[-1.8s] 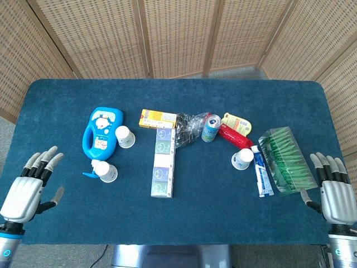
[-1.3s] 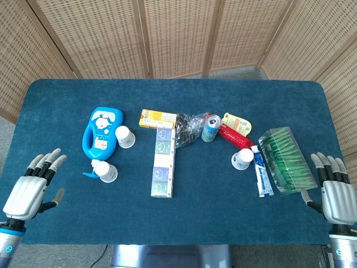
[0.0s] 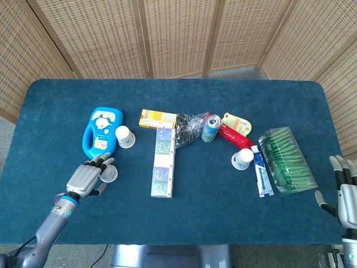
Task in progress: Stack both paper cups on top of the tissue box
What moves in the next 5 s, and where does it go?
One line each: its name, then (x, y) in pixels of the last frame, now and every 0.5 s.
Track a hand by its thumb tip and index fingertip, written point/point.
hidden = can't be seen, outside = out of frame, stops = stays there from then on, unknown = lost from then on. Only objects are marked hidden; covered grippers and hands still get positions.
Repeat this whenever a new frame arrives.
white paper cup: (106, 171) (109, 172) (110, 168) (112, 150) (114, 136) (116, 131) (121, 133) (125, 136) (126, 136) (124, 138) (128, 138)
left robot hand: (105, 184)/(113, 160) (112, 181)/(118, 165) (112, 175)/(117, 164) (113, 157)/(117, 145) (114, 142)/(118, 130) (116, 136)/(121, 124) (120, 138)/(125, 124) (123, 143)/(129, 124) (123, 145)/(129, 124) (125, 144)/(130, 129) (130, 143)/(134, 132)
right robot hand: (317, 192)/(331, 157) (322, 194)/(337, 159) (321, 194)/(336, 159) (320, 193)/(335, 159) (320, 193)/(334, 159) (321, 194)/(336, 160) (323, 195)/(340, 160) (324, 195)/(341, 160) (325, 196)/(342, 161) (327, 196)/(346, 162) (328, 197)/(347, 162)

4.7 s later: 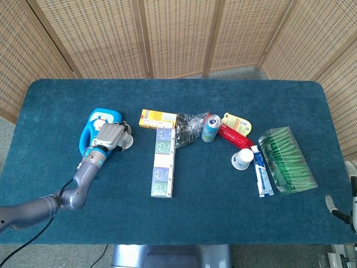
white paper cup: (123, 138) (131, 138) (155, 151) (168, 164) (165, 168) (165, 166) stops
white paper cup: (124, 140) (132, 139) (156, 152) (169, 165) (166, 169) (165, 167) stops
left robot hand: (126, 143)/(130, 132) (133, 142)/(137, 131) (155, 156)/(162, 144) (168, 169)/(176, 157) (166, 173)/(175, 162) (165, 173)/(176, 161) (162, 170)/(176, 153) (155, 162)/(170, 138) (133, 154)/(145, 124) (104, 160)/(113, 127) (91, 162)/(97, 130)
right robot hand: (328, 197)/(347, 162) (328, 197)/(348, 162) (327, 197)/(346, 163) (329, 199)/(348, 165) (329, 199)/(349, 165) (330, 199)/(350, 165) (330, 198)/(350, 164) (324, 196)/(341, 161) (297, 184)/(305, 148) (261, 179)/(254, 146) (241, 176)/(230, 146)

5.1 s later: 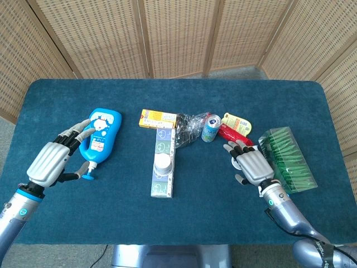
white paper cup: (242, 159) (242, 159) (242, 159) (243, 160) (243, 162) (234, 164) (214, 163) (196, 161) (185, 159) (177, 159) (168, 159)
left robot hand: (88, 163)/(94, 130) (87, 162)/(92, 130) (88, 164)/(93, 131) (86, 163)/(91, 131) (83, 164)/(89, 131) (85, 165)/(90, 133) stops
right robot hand: (237, 176)/(225, 146) (245, 171)/(234, 142) (248, 169)/(237, 140) (248, 169)/(239, 143) (248, 169)/(241, 150) (239, 172)/(232, 152) (220, 170)/(211, 150) (202, 167)/(192, 147) (193, 166)/(181, 146) (183, 166)/(170, 144) (176, 167)/(161, 145)

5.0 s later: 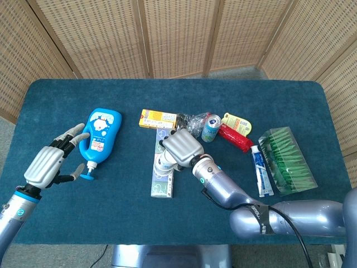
white paper cup: (168, 159) (165, 159) (161, 160) (162, 160) (162, 162) stops
left robot hand: (84, 165)/(89, 135) (82, 164)/(88, 134) (81, 164)/(86, 134) (81, 164)/(86, 134) (81, 164)/(86, 133) (81, 164)/(86, 134) (79, 166)/(84, 135) (74, 166)/(78, 136) (64, 171)/(66, 140) (47, 184)/(46, 152) (36, 194)/(32, 163)
right robot hand: (176, 167)/(161, 145) (172, 166)/(157, 145) (168, 166)/(152, 145) (170, 167)/(154, 145) (173, 168)/(155, 144) (182, 158)/(169, 133) (204, 141)/(194, 112) (237, 135)/(231, 99) (264, 146)/(265, 109) (285, 163)/(290, 127) (294, 175)/(301, 141)

